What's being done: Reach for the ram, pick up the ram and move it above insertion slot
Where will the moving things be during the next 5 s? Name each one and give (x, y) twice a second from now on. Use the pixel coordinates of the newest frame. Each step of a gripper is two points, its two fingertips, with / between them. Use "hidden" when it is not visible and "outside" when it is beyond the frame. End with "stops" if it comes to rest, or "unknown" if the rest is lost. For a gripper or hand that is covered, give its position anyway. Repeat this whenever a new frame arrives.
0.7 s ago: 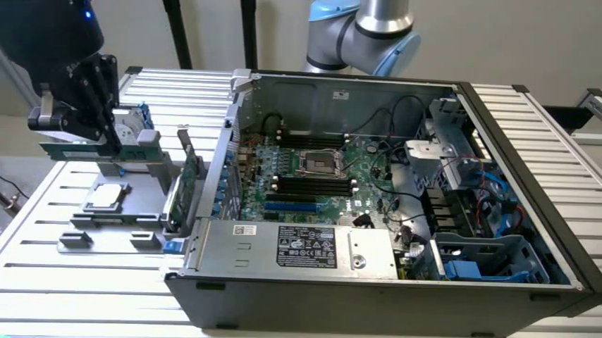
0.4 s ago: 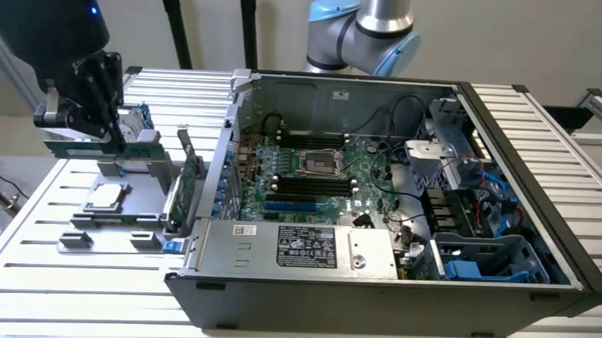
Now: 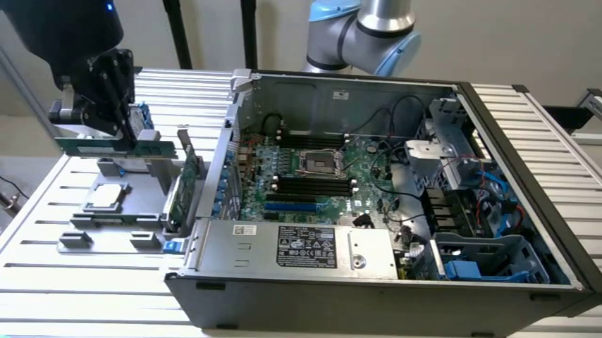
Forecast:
green RAM stick: (117, 148) (134, 147) (151, 145) (170, 143) (188, 142) (206, 141) (224, 140) (243, 138) (261, 137) (274, 134) (283, 129)
gripper: (131, 147)/(130, 149) (148, 145)/(147, 147) (165, 143)/(164, 145) (182, 142)/(181, 144) (199, 141)/(199, 142) (216, 139)/(216, 141) (234, 138)/(234, 140) (252, 137)/(252, 139) (271, 136)/(271, 138) (287, 134)/(287, 136) (298, 130)/(298, 132)

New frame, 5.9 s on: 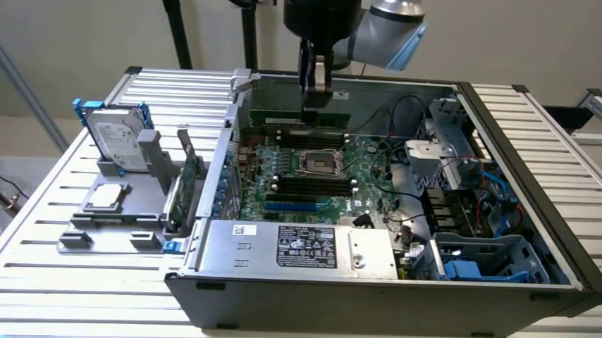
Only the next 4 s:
green RAM stick: (299, 119) (305, 118) (310, 117) (313, 116) (316, 115) stops
gripper: (310, 119)/(310, 121) (316, 115)/(316, 117) (320, 115)/(321, 116) (325, 115)/(325, 117) (327, 115)/(327, 117) stops

